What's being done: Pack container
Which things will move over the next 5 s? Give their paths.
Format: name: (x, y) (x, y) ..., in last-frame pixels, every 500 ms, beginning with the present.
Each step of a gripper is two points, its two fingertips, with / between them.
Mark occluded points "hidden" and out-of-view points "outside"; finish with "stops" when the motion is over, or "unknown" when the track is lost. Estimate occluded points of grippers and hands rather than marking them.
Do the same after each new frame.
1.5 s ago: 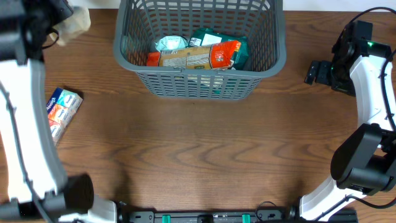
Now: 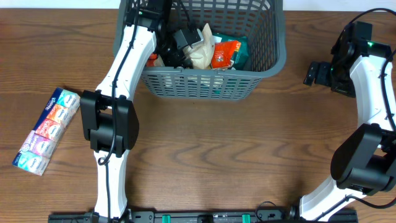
beige paper pouch: (193, 51) (189, 54) (184, 56) stops
long multicolour tissue pack: (48, 131) (48, 131) (48, 131) (48, 131) (48, 131) (48, 131) (51, 123) (59, 102) (67, 82) (79, 59) (99, 33)
left gripper: (198, 45)/(189, 63) outside outside outside (41, 118)/(58, 136) (41, 119)/(58, 138) (44, 112)/(58, 132) (51, 91)/(59, 113) (58, 71)/(59, 94) (71, 46)/(69, 69) (94, 15)/(92, 35)

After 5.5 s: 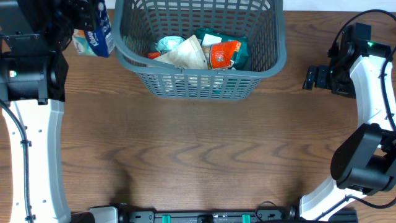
long multicolour tissue pack: (92, 28) hidden (207, 9) (198, 32) (187, 36) stops
left gripper: (94, 9)/(92, 28) (150, 7)/(142, 27) (201, 4)/(201, 21) (203, 24)/(202, 48) (202, 25)/(199, 58) (193, 7)/(183, 38) (174, 42)/(165, 73) (156, 77)/(146, 108) (137, 111)/(128, 142) (144, 134)/(132, 167) (144, 135)/(132, 167)
right gripper: (305, 88)/(318, 86) (305, 88)/(318, 87) (304, 88)/(317, 86) (302, 89)/(316, 87) (302, 89)/(316, 87) (306, 73)/(319, 73) (297, 84)/(307, 92) (289, 95)/(294, 111) (281, 105)/(282, 130) (290, 144)/(290, 175) (290, 149)/(290, 179)

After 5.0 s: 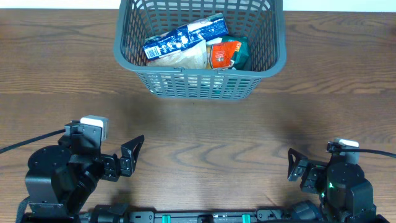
left gripper: (144, 135)/(132, 167) (144, 135)/(132, 167) (144, 135)/(132, 167) (144, 135)/(132, 167) (144, 135)/(132, 167) (144, 135)/(132, 167) (144, 135)/(132, 167) (130, 129)/(135, 156) (96, 113)/(142, 127) (96, 114)/(147, 125) (104, 120)/(149, 128)
right gripper: (290, 149)/(290, 179) (290, 151)/(290, 181) (285, 124)/(282, 155) (275, 113)/(319, 112) (272, 121)/(316, 118) stops

